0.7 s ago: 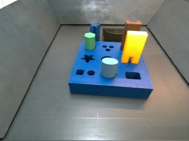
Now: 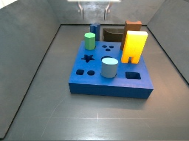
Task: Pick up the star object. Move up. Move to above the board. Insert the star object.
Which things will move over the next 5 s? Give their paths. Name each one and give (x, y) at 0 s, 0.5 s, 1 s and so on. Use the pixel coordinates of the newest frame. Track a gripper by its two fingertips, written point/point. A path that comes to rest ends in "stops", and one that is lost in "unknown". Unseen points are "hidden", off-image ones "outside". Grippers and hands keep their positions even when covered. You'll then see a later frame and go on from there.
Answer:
blue star-shaped peg: (95, 34) (94, 34) (94, 33) (93, 32) (93, 27) (93, 23) hidden hidden hidden hidden hidden
gripper: (104, 21)/(85, 21) (103, 33)/(84, 33) (98, 37)/(90, 37) (98, 35)/(90, 35) (98, 34)/(90, 34) (98, 24)/(90, 24) (96, 11)/(87, 11) outside outside outside outside

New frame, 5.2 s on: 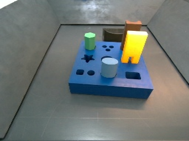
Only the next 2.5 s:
blue star-shaped peg: hidden hidden (91, 39) (90, 40) (89, 42) (87, 45)
gripper: outside (90, 12)/(75, 11) (99, 36)/(86, 35) (95, 47)/(84, 45) (94, 47)/(84, 45) (94, 49)/(84, 46)

